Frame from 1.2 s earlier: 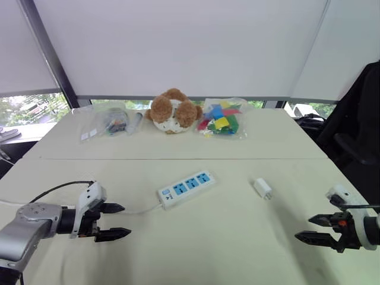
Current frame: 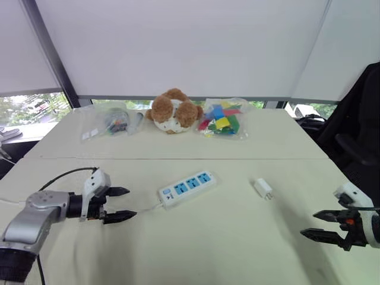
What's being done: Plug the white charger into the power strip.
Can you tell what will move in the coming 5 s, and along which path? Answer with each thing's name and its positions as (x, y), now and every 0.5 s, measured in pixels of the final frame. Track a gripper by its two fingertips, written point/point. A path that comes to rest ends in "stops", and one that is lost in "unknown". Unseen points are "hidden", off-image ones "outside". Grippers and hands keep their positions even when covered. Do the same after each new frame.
white power strip with blue sockets: (187, 189) (188, 189) (190, 189) (194, 197) (202, 205) (207, 208) (211, 207) (213, 207) (215, 207) (214, 209) (209, 210)
white charger: (263, 188) (264, 188) (266, 189) (267, 189) (274, 192) (277, 194) (278, 194) (284, 194) (292, 198) (264, 180) (236, 179)
left gripper: (137, 213)/(131, 191) (171, 206)/(166, 184) (180, 207)/(172, 185) (177, 211)/(172, 189) (182, 215)/(182, 191) (187, 218)/(187, 193) (192, 220)/(189, 195) (194, 220)/(192, 196) (196, 221)/(193, 196) (194, 220)/(193, 196) (188, 219)/(189, 195)
right gripper: (300, 232)/(313, 216) (272, 218)/(282, 199) (270, 219)/(280, 200) (274, 207)/(287, 191) (269, 187)/(275, 178) (265, 184)/(271, 178) (262, 192)/(272, 185) (271, 197)/(279, 187) (279, 204)/(286, 194) (253, 183)/(258, 173) (227, 178)/(232, 170)

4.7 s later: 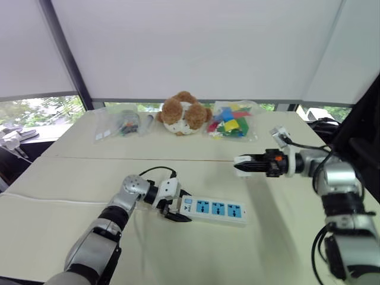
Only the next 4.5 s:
white power strip with blue sockets: (213, 210) (206, 210) (204, 210) (202, 210) (200, 211) (197, 212) (196, 215) (195, 216) (200, 215) (202, 213)
white charger: (243, 166) (232, 187) (226, 195) (224, 197) (222, 200) (220, 203) (218, 207) (218, 208) (222, 208) (224, 205)
left gripper: (192, 220)/(192, 196) (186, 219)/(186, 194) (183, 219)/(184, 194) (182, 219)/(183, 195) (180, 220)/(181, 196) (176, 221)/(178, 197) (175, 225)/(176, 201) (175, 226)/(176, 201) (179, 225)/(180, 200) (181, 223)/(184, 197)
right gripper: (233, 166)/(237, 157) (222, 186)/(228, 178) (217, 196)/(221, 187) (215, 198)/(219, 189) (214, 202)/(218, 192) (211, 205)/(215, 195) (209, 209)/(214, 198) (209, 210)/(214, 199) (214, 217)/(218, 197) (232, 229)/(235, 202)

